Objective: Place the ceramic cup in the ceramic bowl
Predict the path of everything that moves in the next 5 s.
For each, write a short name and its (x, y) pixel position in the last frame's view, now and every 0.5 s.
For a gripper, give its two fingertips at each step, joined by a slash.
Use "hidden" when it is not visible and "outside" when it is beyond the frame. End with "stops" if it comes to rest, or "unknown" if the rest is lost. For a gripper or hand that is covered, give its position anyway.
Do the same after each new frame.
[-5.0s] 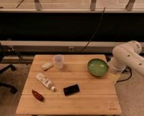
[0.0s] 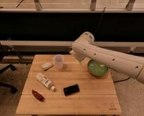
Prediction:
robot's right gripper: (82, 67)/(71, 56) (77, 66)/(65, 56) (76, 65)/(63, 56) (75, 63)/(62, 56) (74, 62)/(61, 55) (74, 61)/(60, 55) (73, 64)/(60, 58) (74, 65)/(61, 61) (73, 65)/(60, 62) (71, 66)/(60, 64) (65, 66)/(62, 65)

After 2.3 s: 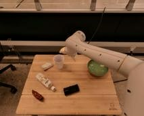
translucent white cup: (59, 62) (59, 62) (59, 62) (59, 62) (59, 62) (60, 63) (62, 63) (66, 62) (69, 62) (73, 62) (77, 61)
robot's right gripper: (74, 62)/(61, 55) (74, 62)/(60, 56) (74, 65)/(61, 60) (73, 65)/(60, 62) (72, 66)/(59, 63) (67, 66)/(61, 65) (64, 66)/(63, 65) (69, 65)/(69, 64) (74, 64)/(73, 64) (78, 64)/(77, 64) (85, 64)/(84, 64)

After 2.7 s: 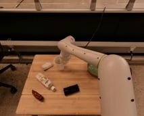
translucent white cup: (60, 63) (63, 62) (67, 62) (71, 62) (75, 62) (78, 61) (82, 61) (86, 61) (90, 61) (93, 60) (97, 60)
robot's right gripper: (65, 66)/(62, 65) (67, 65)/(67, 65) (70, 65)/(70, 64) (76, 64)/(75, 64) (81, 64)/(80, 64) (88, 64)/(87, 64) (93, 65)/(92, 65) (96, 65)/(96, 64) (99, 64)/(98, 63) (100, 64)/(99, 63) (100, 63)/(100, 63)

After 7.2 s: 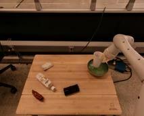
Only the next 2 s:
translucent white cup: (98, 59) (97, 60) (97, 62) (97, 65) (97, 65)
robot's right gripper: (101, 63)/(100, 62) (101, 65)/(99, 62) (104, 69)/(95, 60) (104, 71)/(93, 61) (105, 71)/(94, 61)

